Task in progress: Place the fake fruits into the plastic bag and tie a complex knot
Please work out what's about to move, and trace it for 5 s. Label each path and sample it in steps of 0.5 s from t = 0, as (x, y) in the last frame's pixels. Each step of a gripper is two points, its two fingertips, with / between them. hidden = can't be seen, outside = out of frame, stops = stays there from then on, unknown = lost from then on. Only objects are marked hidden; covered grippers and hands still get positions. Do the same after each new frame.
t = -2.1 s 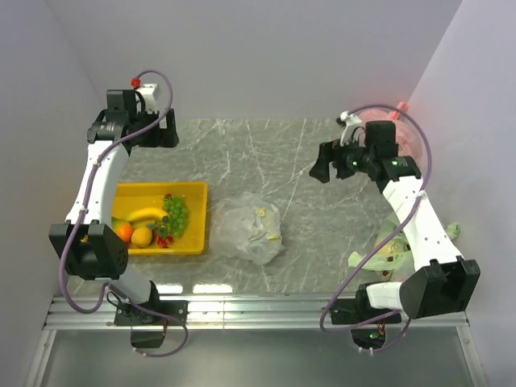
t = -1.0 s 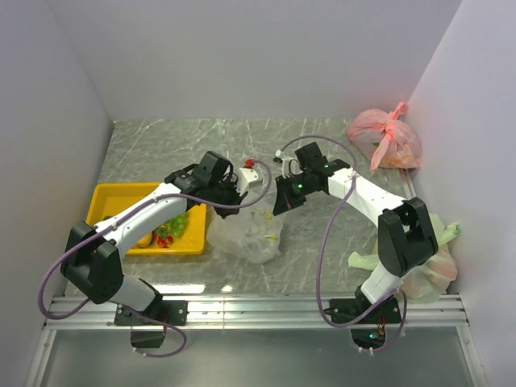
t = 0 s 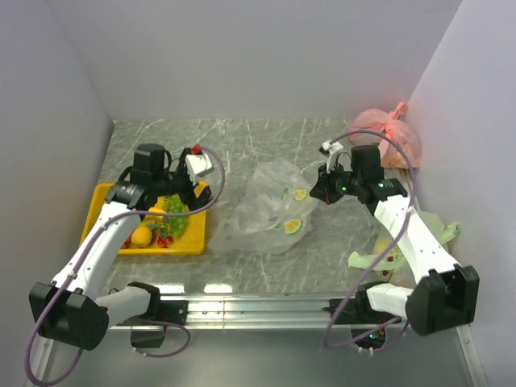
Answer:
clear plastic bag with lemon print: (268, 210) (262, 214) (252, 207) (255, 193) (271, 179) (264, 181) (264, 184) (270, 182) (278, 175) (283, 179) (283, 187)
robot's left gripper: (205, 174)/(216, 200) (252, 183)/(256, 212) (268, 195)/(268, 195) (268, 138)/(268, 138) (266, 131)/(266, 131) (270, 149)/(270, 149) (271, 152)/(271, 152) (272, 150)/(272, 150) (239, 141)/(239, 141) (217, 156)/(217, 156) (216, 151)/(231, 155)
robot's right gripper: (311, 193)/(311, 193) (302, 189)/(302, 189) (300, 188)/(300, 188) (307, 151)/(328, 144) (297, 175)/(319, 174) (294, 177)/(316, 171) (302, 152)/(323, 145) (278, 190)/(298, 181) (319, 197)/(319, 197) (323, 196)/(323, 196) (313, 196)/(313, 196)

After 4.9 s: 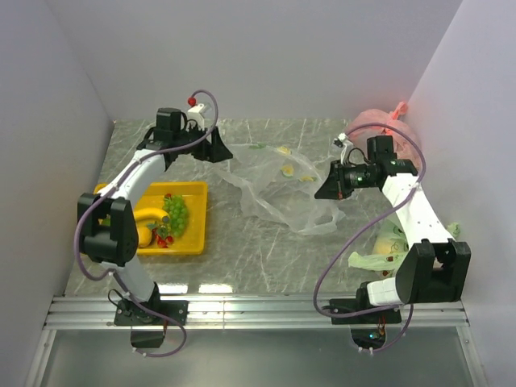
clear plastic bag with lemon print: (284, 186) (277, 188) (276, 185) (277, 186) (277, 186) (278, 188) (280, 200) (276, 198) stops
green grape bunch: (176, 215) (176, 215) (176, 215) (176, 215) (182, 206) (243, 168) (285, 180) (283, 207) stops
small red strawberry: (168, 198) (168, 198) hidden hidden (185, 195) (185, 197) hidden (185, 197) stops
robot's left gripper: (218, 151)/(232, 155) (168, 163)/(192, 168) (157, 203)/(183, 204) (164, 209)/(183, 211) (181, 196)/(184, 196) (249, 160)/(250, 163) (289, 173)/(294, 188) (224, 134)/(241, 156) (145, 175)/(160, 193) (142, 186)/(148, 207) (153, 201)/(155, 216)
robot's right gripper: (315, 196)/(315, 196) (309, 198)/(309, 198) (308, 193)/(308, 193) (309, 194)/(309, 194) (309, 195)/(309, 195) (304, 198)/(304, 198) (302, 201)/(302, 201) (305, 202)/(305, 202) (306, 203)/(306, 203) stops

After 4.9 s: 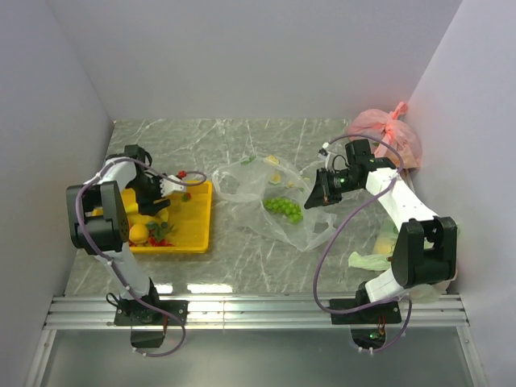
yellow banana: (148, 210) (155, 192) (232, 147) (293, 189) (280, 200) stops
round yellow fruit: (139, 234) (143, 234) (140, 234) hidden hidden (140, 234) (140, 234) (142, 233) (145, 228) (219, 177) (272, 190)
robot's left gripper: (153, 199)/(154, 215) (157, 189)/(159, 197) (239, 134)/(244, 145) (295, 183)/(298, 193) (273, 175)/(279, 201) (211, 122)/(233, 145) (140, 222)/(165, 232) (134, 233)/(156, 241) (138, 228)/(153, 234) (191, 156)/(205, 167) (278, 177)/(287, 193)

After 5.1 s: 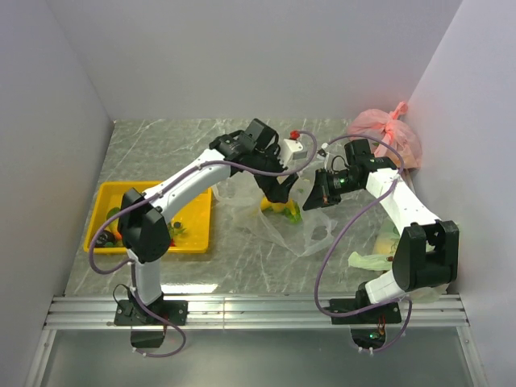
round yellow fruit: (278, 204) (267, 227) (263, 223) stops
green and orange mango: (120, 223) hidden (120, 223) (123, 222) (132, 218) (188, 199) (273, 193) (286, 223) (284, 229) stops
robot's left gripper: (275, 180)/(287, 200) (175, 136)/(198, 143) (101, 209)/(128, 199) (103, 230)/(129, 218) (123, 227)/(144, 219) (183, 152)/(201, 154) (282, 181)/(291, 196) (264, 176)/(280, 194) (110, 187)/(137, 178) (99, 224)/(128, 216) (99, 244)/(129, 242)
robot's right gripper: (303, 208)/(303, 208) (303, 208)/(303, 208) (303, 208)/(303, 208) (303, 204)/(303, 204) (303, 205)/(303, 205) (303, 204)/(303, 204) (301, 202)/(301, 202) (302, 200)/(302, 200) (303, 202)/(303, 202) (302, 196)/(302, 196) (303, 197)/(303, 197)

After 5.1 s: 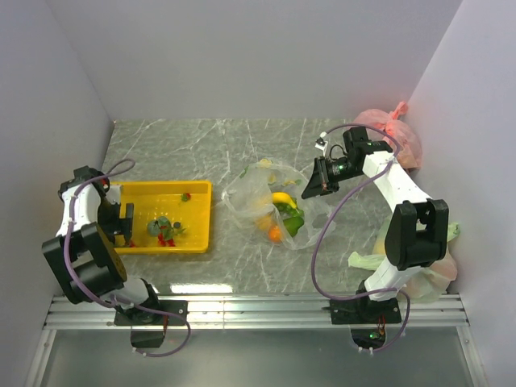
dark purple round fruit: (105, 239) (108, 235) (121, 220) (136, 205) (147, 198) (148, 198) (150, 198) (164, 174) (247, 175) (282, 202) (280, 212)
red berry sprig with leaves: (123, 242) (123, 242) (126, 238) (132, 232) stops
robot's left gripper: (98, 245)/(128, 242) (97, 245)/(125, 245) (111, 236)/(129, 237) (110, 226)/(137, 227) (123, 211)/(147, 211) (139, 204)/(162, 205) (140, 203)/(162, 202) (159, 182)/(173, 183) (267, 170)/(274, 185) (281, 181)/(294, 200) (170, 163)/(190, 176)

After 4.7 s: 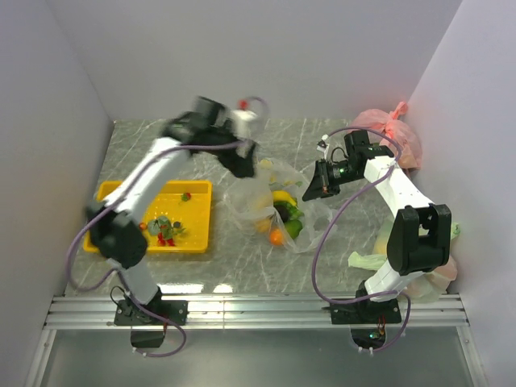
red berry sprig with leaves: (169, 233) (169, 233) (171, 215) (172, 196) (226, 177) (275, 188) (287, 209) stops
red berry sprig with leaves: (132, 231) (132, 231) (132, 231) (132, 231) (132, 231) (132, 231) (132, 231) (132, 231) (132, 231) (131, 228) (212, 186)
robot's left gripper: (241, 160)/(257, 176) (153, 208)/(174, 217) (151, 228)/(170, 236) (166, 207)/(166, 207) (211, 155)/(211, 155) (280, 180)/(280, 181) (259, 161)/(273, 174) (131, 188)/(151, 191) (122, 224)/(140, 230) (131, 227)/(133, 228) (193, 155)/(193, 155)

